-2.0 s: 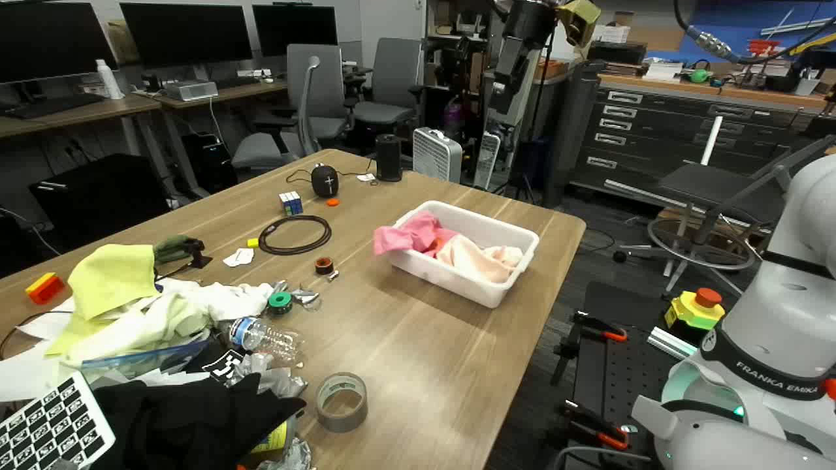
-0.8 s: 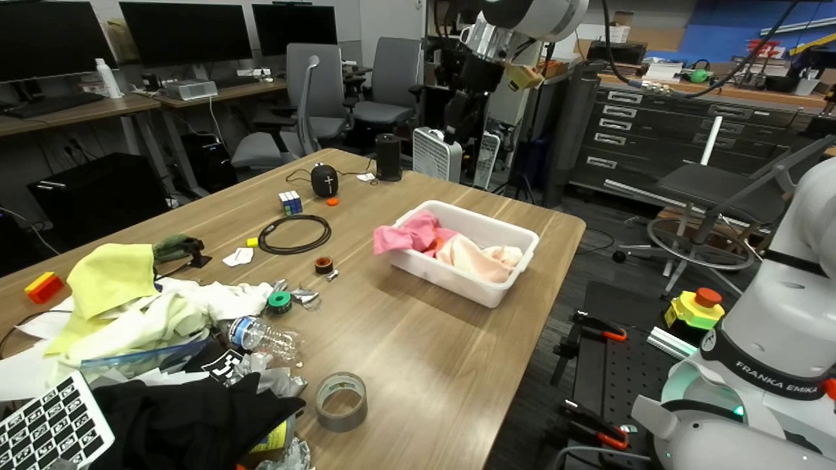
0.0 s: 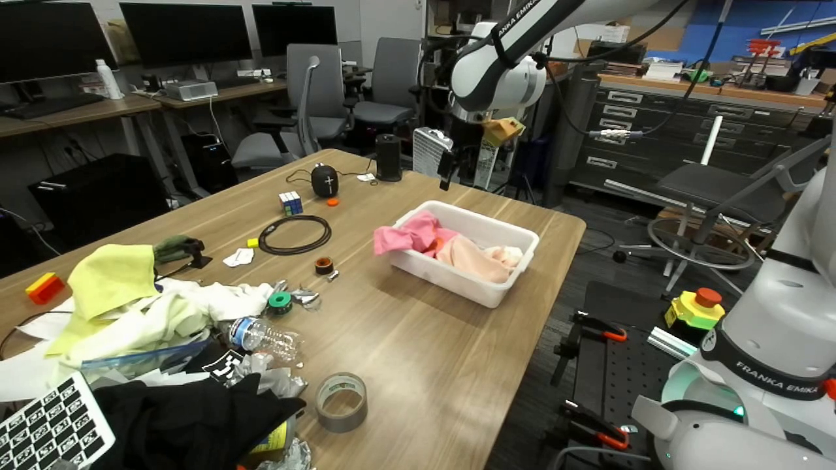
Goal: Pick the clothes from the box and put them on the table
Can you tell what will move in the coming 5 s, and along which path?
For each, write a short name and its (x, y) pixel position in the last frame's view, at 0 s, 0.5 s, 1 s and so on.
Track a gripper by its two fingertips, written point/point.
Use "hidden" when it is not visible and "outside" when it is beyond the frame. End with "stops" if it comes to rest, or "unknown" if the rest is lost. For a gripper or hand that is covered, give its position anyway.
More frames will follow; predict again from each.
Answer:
peach printed shirt: (477, 261) (477, 261) (477, 261) (477, 261) (477, 261) (477, 262) (478, 264) (479, 265) (479, 263) (477, 259) (464, 241)
gripper: (460, 177)/(445, 188) (469, 193)/(453, 206) (474, 210)/(459, 224) (477, 222)/(461, 237) (480, 232)/(463, 246) (482, 242)/(463, 255) (474, 244)/(454, 256) (477, 256)/(458, 270) (474, 265)/(462, 275) (464, 257)/(462, 258) (455, 216)/(453, 217)

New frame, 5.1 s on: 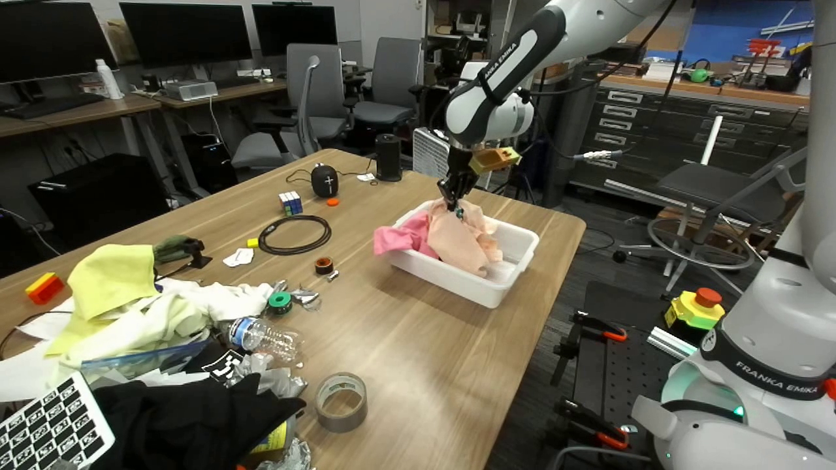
peach printed shirt: (462, 238) (446, 186) (432, 143) (410, 127) (400, 134) (423, 143) (421, 146) (413, 211) (405, 286) (397, 356) (397, 356)
gripper: (454, 210)/(452, 211) (445, 154)/(442, 155) (435, 103)/(433, 103) (404, 83)/(402, 83) (399, 85)/(398, 83) (425, 85)/(426, 82) (425, 86)/(426, 83) (424, 96)/(439, 82) (410, 97)/(419, 89) (402, 116)/(393, 121) (406, 147)/(392, 160)

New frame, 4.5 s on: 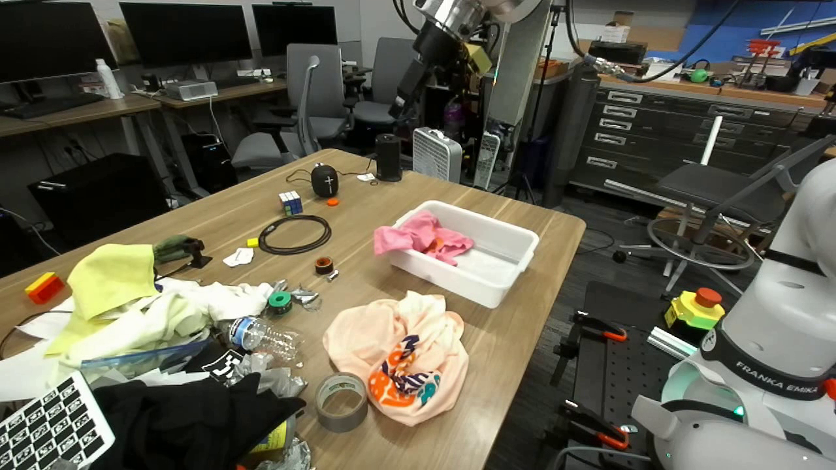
gripper: (402, 113)/(394, 118) (406, 146)/(392, 158) (416, 164)/(401, 180) (423, 177)/(408, 193) (426, 192)/(411, 208) (425, 201)/(414, 219) (426, 210)/(418, 229) (434, 219)/(426, 238) (432, 222)/(424, 240) stops

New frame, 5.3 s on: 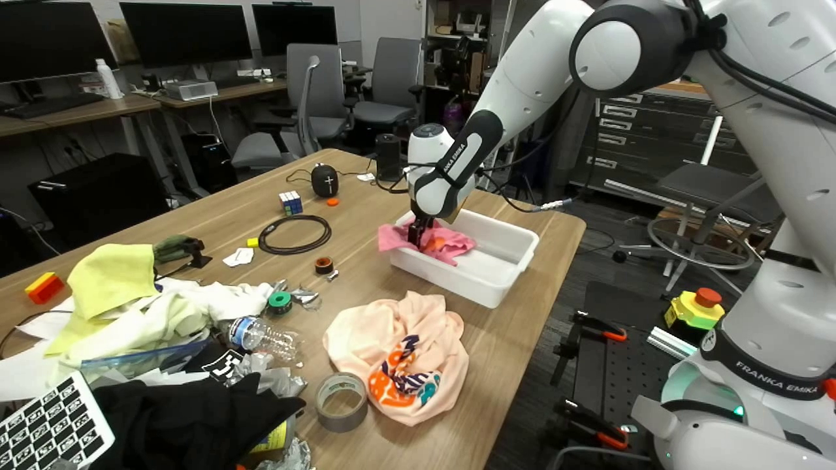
pink shirt: (426, 242) (428, 243) (430, 241) (424, 225) (414, 186) (409, 128) (380, 106) (352, 94) (354, 174) (371, 301) (362, 316)
gripper: (428, 227)/(417, 246) (425, 236)/(419, 247) (421, 238)/(421, 239) (419, 205)/(418, 206) (419, 155)/(417, 157) (418, 90)/(415, 91) (393, 61)/(390, 62) (357, 37)/(355, 38) (348, 22)/(347, 24) (373, 26)/(374, 31) (416, 75)/(416, 85)

